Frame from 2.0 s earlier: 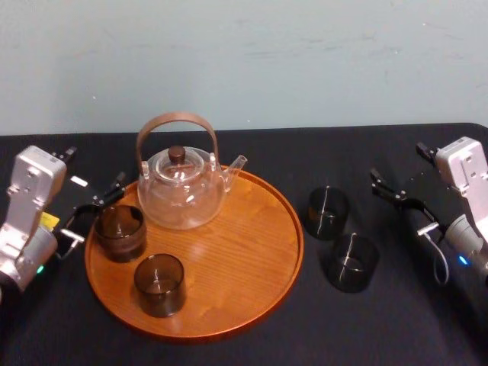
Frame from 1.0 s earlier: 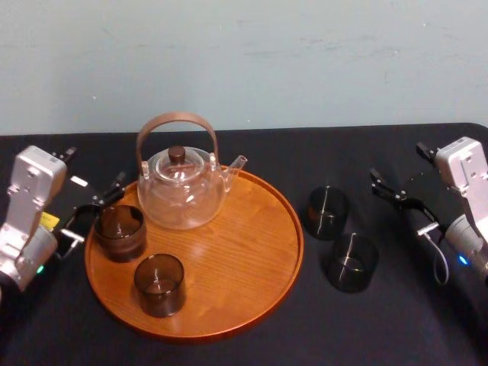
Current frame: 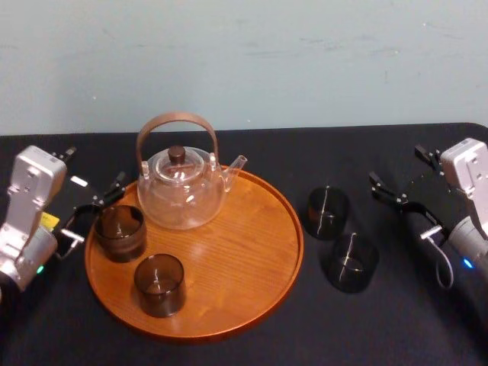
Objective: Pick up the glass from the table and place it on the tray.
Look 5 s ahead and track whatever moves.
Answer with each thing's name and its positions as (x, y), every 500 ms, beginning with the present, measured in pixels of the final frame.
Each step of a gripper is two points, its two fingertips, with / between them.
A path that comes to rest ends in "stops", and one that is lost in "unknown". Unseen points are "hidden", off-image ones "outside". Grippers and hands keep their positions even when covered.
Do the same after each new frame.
robot's right gripper: (374, 172)/(417, 149) (382, 190)/(424, 166) (389, 217)/(430, 192) (390, 231)/(430, 204) (383, 251)/(420, 221) (375, 265)/(409, 233) (363, 276)/(396, 242) (355, 275)/(387, 244) (348, 276)/(379, 246) (343, 270)/(374, 242) (337, 265)/(368, 238)

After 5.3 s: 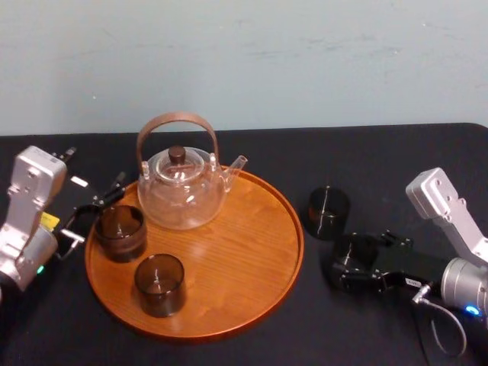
smoky glass cup: (352, 263) (353, 262) (353, 260) (355, 250) (341, 231) (309, 223) (275, 230) (255, 241) (249, 249) (248, 254) (249, 257)
robot's right gripper: (336, 264)/(367, 237) (338, 263)/(366, 238) (338, 263)/(366, 238) (339, 255)/(366, 230) (327, 235)/(352, 206) (293, 228)/(316, 196) (262, 237)/(283, 203) (242, 249)/(262, 214) (235, 256)/(254, 221) (234, 261)/(253, 227) (235, 263)/(254, 230)

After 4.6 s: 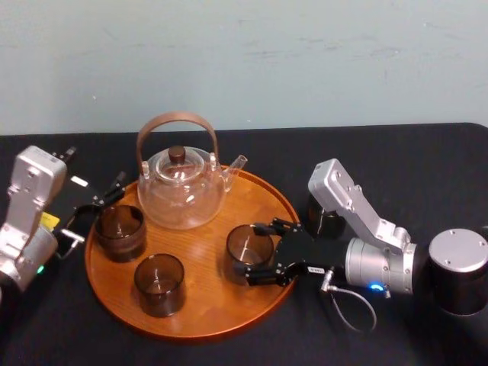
robot's right gripper: (234, 262)/(254, 228) (235, 264)/(255, 231) (235, 267)/(255, 234) (235, 269)/(255, 236) (235, 269)/(255, 236) (234, 271)/(256, 234) (235, 271)/(256, 234) (258, 277)/(278, 239) (298, 267)/(320, 229) (343, 244)/(371, 213) (351, 229)/(383, 205)

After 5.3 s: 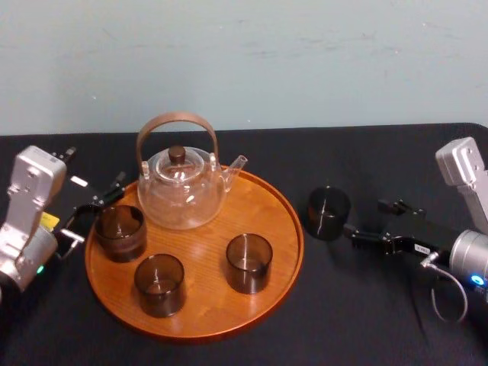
smoky glass cup: (328, 213) (328, 213) (327, 212) (326, 211) (326, 210) (324, 212) (324, 212) (324, 210) (325, 207) (326, 188) (310, 178)
robot's right gripper: (347, 225)/(379, 204) (336, 217)/(368, 195) (324, 212)/(355, 190) (315, 213)/(346, 190) (310, 210)/(340, 188) (308, 215)/(338, 192) (309, 215)/(339, 193) (310, 214)/(337, 194) (311, 211)/(338, 191) (317, 186)/(344, 164) (296, 181)/(321, 155)

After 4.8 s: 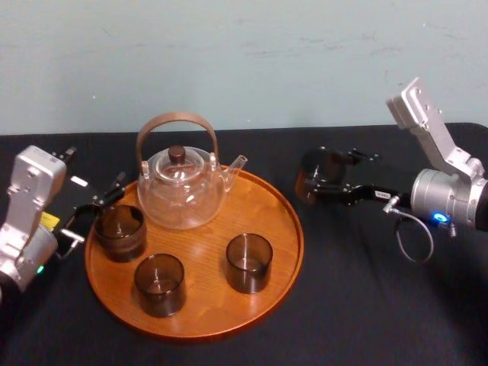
smoky glass cup: (320, 177) (295, 180) (281, 188) (269, 195) (267, 199) (266, 203) (265, 206) stops
robot's right gripper: (307, 179)/(333, 155) (281, 184)/(305, 158) (263, 191)/(286, 165) (256, 200)/(278, 174) (254, 205)/(275, 179) (253, 208)/(275, 182) (253, 212)/(275, 186) (253, 213)/(275, 188) (253, 217)/(277, 189) (253, 216)/(277, 188) (258, 217)/(281, 187)

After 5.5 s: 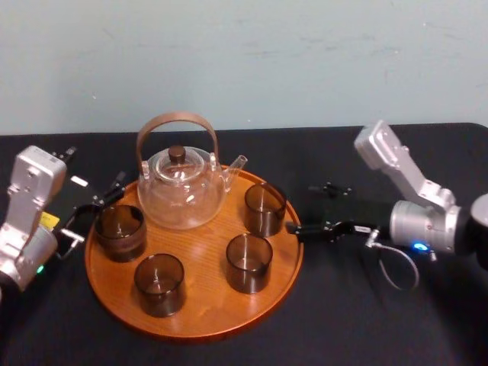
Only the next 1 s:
robot's right gripper: (286, 222)/(309, 191) (329, 207)/(357, 178) (354, 182)/(391, 159)

